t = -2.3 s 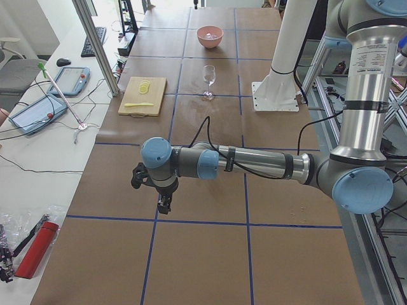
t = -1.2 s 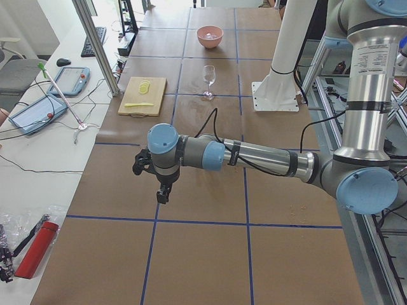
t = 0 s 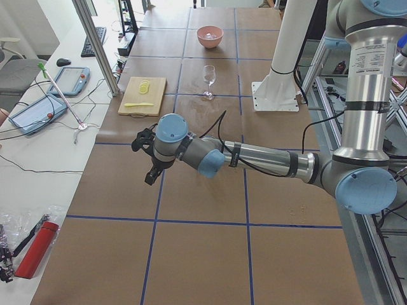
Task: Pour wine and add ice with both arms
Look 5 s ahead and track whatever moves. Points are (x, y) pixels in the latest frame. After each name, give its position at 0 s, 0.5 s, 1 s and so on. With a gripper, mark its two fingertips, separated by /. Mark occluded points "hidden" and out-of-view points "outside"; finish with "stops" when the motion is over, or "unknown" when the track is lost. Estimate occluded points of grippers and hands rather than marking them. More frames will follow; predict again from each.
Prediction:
robot's left gripper: (153, 182)/(166, 165) (165, 164)/(176, 149) (187, 161)/(197, 147) (197, 156)/(208, 143) (199, 155)/(211, 143) (203, 155)/(214, 143) (204, 155)/(213, 142) (205, 156)/(214, 143) (206, 159)/(213, 146) (204, 161)/(210, 148) (202, 164)/(207, 151)

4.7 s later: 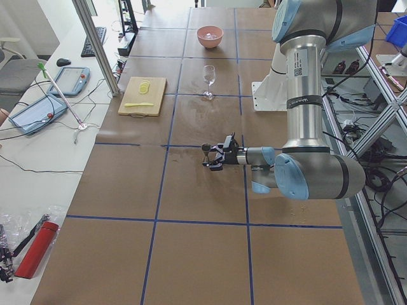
steel jigger: (206, 153) (206, 153) (206, 153) (206, 153) (206, 153) (205, 153) (206, 143) (207, 126) (209, 109) (209, 93) (207, 81)
robot's left gripper: (203, 163)/(209, 150) (202, 164)/(207, 150) (202, 162)/(206, 151) (201, 160)/(204, 151) (201, 159)/(204, 152) (202, 157)/(203, 153) (202, 152)/(203, 149) (205, 133)/(207, 131) (208, 115)/(210, 113) (205, 96)/(207, 94) (204, 86)/(206, 84)

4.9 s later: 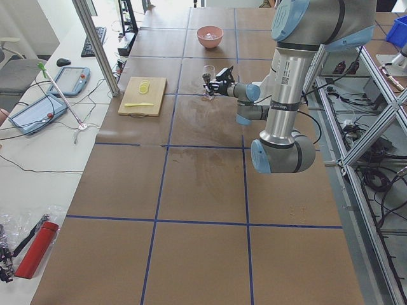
steel jigger: (207, 82) (204, 78) (203, 76) (203, 75) (203, 73) (203, 73) (203, 73) (203, 74) (202, 73) (201, 72) (201, 79)
robot's left gripper: (204, 86)/(207, 84) (200, 83)/(203, 82) (199, 78)/(201, 77) (199, 77)/(201, 77) (199, 77)/(202, 77) (200, 76)/(202, 77) (199, 75)/(201, 77) (199, 76)/(201, 78) (199, 74)/(201, 77) (197, 72)/(200, 74) (197, 78)/(199, 80)

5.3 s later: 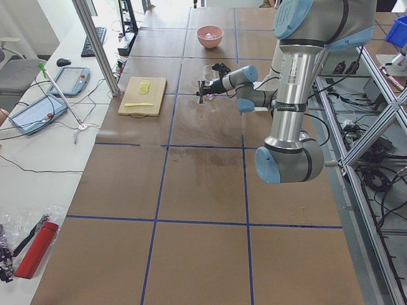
steel jigger: (201, 91) (203, 119) (204, 144) (203, 144) (202, 146) (200, 148) (201, 148) (201, 148) (202, 148) stops
robot's left gripper: (197, 94)/(200, 95) (200, 128)/(203, 127) (201, 148)/(203, 146) (201, 150)/(203, 147) (199, 151)/(201, 148) (198, 153)/(199, 149) (198, 152)/(199, 149) (199, 152)/(200, 149) (199, 152)/(200, 149) (200, 153)/(202, 148) (201, 155)/(205, 145)

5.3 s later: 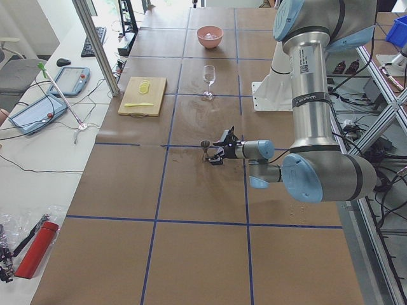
robot's left gripper: (206, 158)/(213, 145) (215, 163)/(223, 150) (214, 177)/(223, 165) (210, 194)/(221, 181) (211, 199)/(219, 183) (211, 198)/(219, 182) (211, 197)/(218, 180) stops
robot's right gripper: (195, 8)/(194, 4) (195, 9)/(194, 5) (196, 24)/(195, 20) (201, 35)/(204, 32) (208, 34)/(212, 31) (208, 38)/(212, 36) stops

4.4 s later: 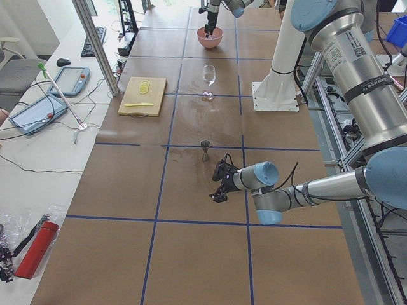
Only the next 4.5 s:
clear ice cube: (208, 37) (207, 36) (207, 36) (205, 33) (201, 29) (200, 32) (205, 47) (210, 62) (210, 70) (209, 77)
robot's right gripper: (207, 38)/(211, 35) (206, 37)/(210, 34) (206, 37)/(209, 35) (206, 35)/(208, 34) (203, 26)/(205, 26) (198, 32)/(200, 31) (208, 56)/(211, 55) (209, 63)/(211, 62) (208, 63)/(211, 62) (203, 59)/(208, 56)

